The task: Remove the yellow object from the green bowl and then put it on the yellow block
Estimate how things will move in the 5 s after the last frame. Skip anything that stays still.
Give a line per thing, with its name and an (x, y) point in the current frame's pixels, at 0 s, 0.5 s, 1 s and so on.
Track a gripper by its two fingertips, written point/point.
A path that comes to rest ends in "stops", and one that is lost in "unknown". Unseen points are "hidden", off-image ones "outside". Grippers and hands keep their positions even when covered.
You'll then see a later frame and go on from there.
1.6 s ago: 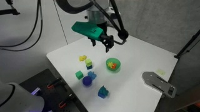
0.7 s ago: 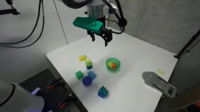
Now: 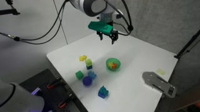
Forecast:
yellow star-shaped toy: (110, 65) (110, 65) (110, 65) (110, 65) (110, 65) (110, 65) (110, 64) (110, 59) (108, 55) (103, 55) (98, 56)
gripper: (112, 44)/(102, 40) (115, 53)/(106, 49) (117, 60)/(109, 56) (116, 64)/(110, 59) (114, 66)/(108, 61) (113, 68)/(108, 63) (111, 66)/(108, 63) (113, 60)/(110, 58) (110, 55)/(107, 53) (104, 56)/(101, 54) (99, 56)/(96, 55)

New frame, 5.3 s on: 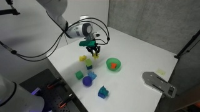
yellow star-shaped toy: (96, 56) (92, 57) (89, 58) (89, 59) (88, 59) (88, 59) stops
gripper: (97, 56)/(93, 56) (93, 57)/(90, 57) (90, 58)/(87, 58) (89, 59)/(86, 59) (89, 59)/(86, 59) (89, 58)/(86, 59) (89, 59)/(86, 59) (90, 59)/(85, 60) (91, 58)/(83, 60) (91, 56)/(83, 57) (93, 51)/(85, 50)

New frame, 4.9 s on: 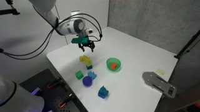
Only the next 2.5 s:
gripper: (93, 52)/(84, 52) (94, 46)/(86, 44) (96, 41)/(87, 38) (93, 34)/(84, 30) (91, 30)/(82, 26) (90, 39)/(82, 35)

